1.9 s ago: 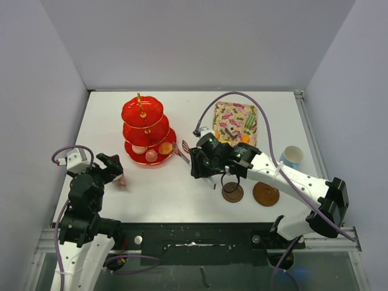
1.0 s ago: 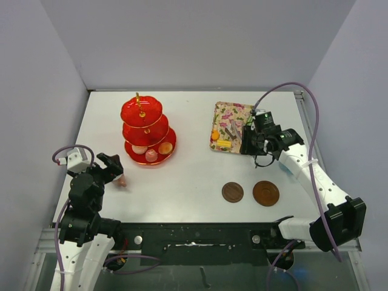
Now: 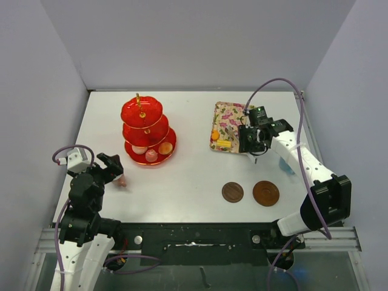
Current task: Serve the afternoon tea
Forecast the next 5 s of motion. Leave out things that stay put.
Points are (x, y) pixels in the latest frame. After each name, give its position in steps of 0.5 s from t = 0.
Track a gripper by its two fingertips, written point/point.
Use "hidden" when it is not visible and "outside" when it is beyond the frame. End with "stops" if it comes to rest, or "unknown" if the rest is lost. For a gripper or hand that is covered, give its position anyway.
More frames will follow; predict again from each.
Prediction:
metal serving tongs: (241, 142) (241, 142) (242, 140) (241, 140) (240, 139) (240, 138) (240, 138) (240, 137) (239, 136) (226, 128) (192, 128)
brown chocolate cake slice: (232, 133) (233, 132) (234, 131) (234, 130) (233, 130) (233, 129) (233, 129) (233, 128) (232, 127) (212, 118) (175, 113)
robot's left gripper: (98, 164)/(117, 155) (98, 164)/(117, 155) (98, 164)/(117, 155) (99, 164)/(117, 155) (94, 157)/(114, 147) (83, 160)/(102, 148) (89, 157)/(108, 147) (92, 156)/(112, 146) stops
robot's right gripper: (241, 151)/(249, 151) (240, 152)/(249, 151) (239, 149)/(247, 148) (238, 147)/(245, 147) (236, 146)/(243, 146) (236, 146)/(244, 146) (237, 147)/(245, 147) (237, 147)/(244, 146) (238, 145)/(244, 144) (224, 139)/(231, 139) (192, 136)/(198, 136)

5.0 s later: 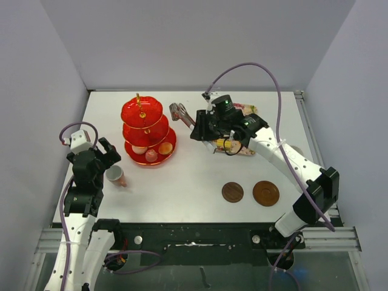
metal serving tongs: (193, 127) (185, 130) (178, 129) (176, 129) (173, 129) (171, 129) (171, 131) (174, 130) (183, 129) (198, 128) (225, 126)
brown chocolate cake slice: (175, 113) (168, 118) (162, 117) (159, 119) (157, 120) (155, 122) (153, 123) stops
robot's right gripper: (192, 136)/(198, 136) (183, 141)/(189, 140) (175, 137)/(181, 136) (171, 136)/(177, 135) (169, 137)/(177, 136) (169, 138)/(176, 137) (168, 139)/(175, 138) (170, 136)/(177, 135) (178, 137)/(185, 136) (192, 137)/(199, 137) (218, 134)/(225, 135)

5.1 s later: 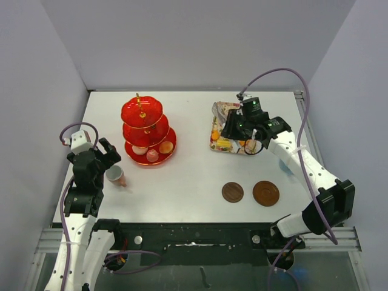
metal serving tongs: (229, 126) (257, 128) (264, 130) (263, 132) (261, 133) (255, 131) (249, 126) (248, 123) (251, 124) (250, 126) (248, 128)
green striped cake slice: hidden (250, 121) (250, 121) (250, 121) (250, 121) (243, 119) (237, 117) stops
robot's right gripper: (223, 134)/(229, 135) (255, 134)/(261, 136) (256, 138)/(262, 141) (257, 139)/(262, 141) (255, 141)/(260, 143) (251, 137)/(256, 139) (244, 135)/(249, 137) (245, 129)/(251, 131) (248, 131)/(254, 133) (246, 133)/(252, 136) (243, 136)/(249, 139)

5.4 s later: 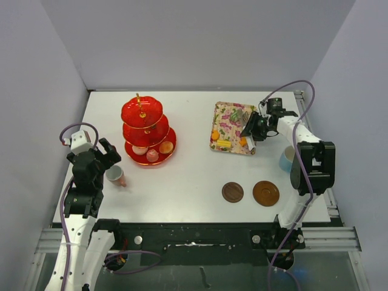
metal serving tongs: (246, 130) (246, 122) (238, 117) (239, 115) (240, 114) (240, 114) (241, 114) (241, 118) (241, 124) (241, 129) (240, 130)
robot's right gripper: (242, 136)/(247, 139) (241, 127)/(247, 130) (233, 124)/(239, 126) (236, 120)/(242, 122) (236, 122)/(243, 122) (236, 123)/(242, 124) (235, 123)/(242, 124) (233, 126)/(240, 126) (232, 127)/(238, 127) (235, 141)/(242, 142) (235, 143)/(242, 144)

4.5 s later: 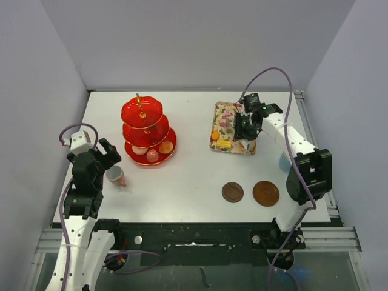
metal serving tongs: (241, 129) (240, 130) (234, 131) (220, 134) (200, 148) (178, 155) (162, 150) (153, 145) (152, 143) (152, 143) (159, 147)
green striped cake slice: (236, 113) (235, 114) (227, 116) (206, 121) (181, 132) (157, 140) (142, 136) (137, 131) stops
robot's right gripper: (235, 140)/(241, 141) (236, 143)/(242, 144) (234, 142)/(241, 142) (217, 142)/(223, 141) (197, 159)/(204, 157) (177, 167)/(184, 165) (162, 159)/(169, 157) (152, 151)/(158, 149) (151, 151)/(160, 148) (152, 150)/(160, 148) (159, 156)/(167, 153)

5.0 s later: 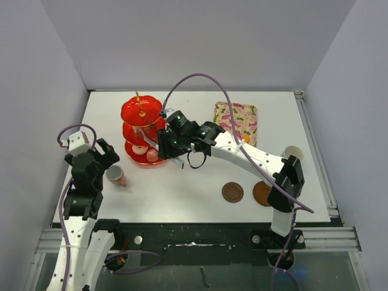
metal serving tongs: (159, 147) (184, 148) (209, 150) (234, 153) (237, 157) (238, 151) (239, 147) (241, 147) (241, 149) stops
robot's right gripper: (160, 156)/(167, 154) (173, 161)/(180, 159) (205, 160)/(212, 160) (233, 164)/(239, 165) (232, 166)/(239, 166) (233, 161)/(239, 162) (235, 150)/(242, 151) (237, 154)/(244, 156) (236, 155)/(243, 158) stops

